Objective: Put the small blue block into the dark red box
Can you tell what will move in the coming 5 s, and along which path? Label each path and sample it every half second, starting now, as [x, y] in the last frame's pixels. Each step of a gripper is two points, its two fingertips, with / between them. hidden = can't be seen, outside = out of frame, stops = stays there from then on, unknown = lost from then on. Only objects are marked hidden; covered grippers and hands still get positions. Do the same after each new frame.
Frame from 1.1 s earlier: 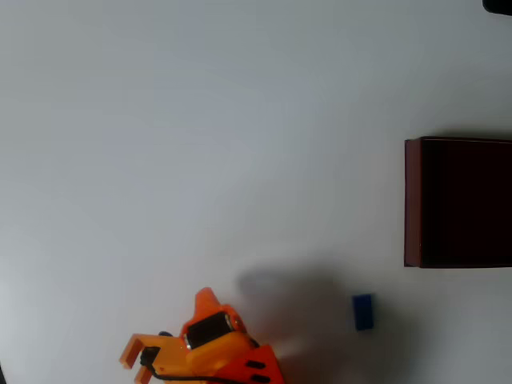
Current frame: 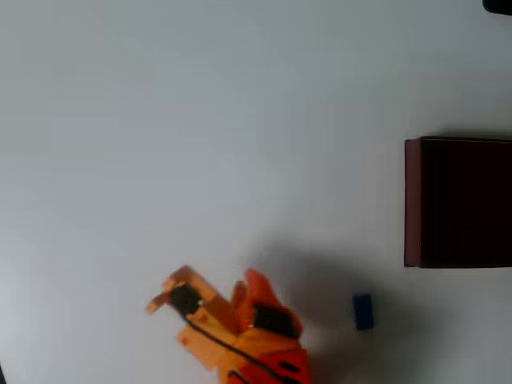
small blue block: [363, 312] hidden hidden hidden hidden hidden hidden hidden hidden hidden [446, 221]
orange robot gripper: [239, 282]/[250, 270] [292, 300]/[319, 293] [346, 318]/[387, 315] [354, 320]/[395, 317] [344, 326]/[383, 325] [344, 317]/[378, 315] [353, 314]/[374, 312] [361, 306]/[383, 304] [412, 260]/[435, 258] [406, 237]/[427, 231] [364, 227]/[380, 215]

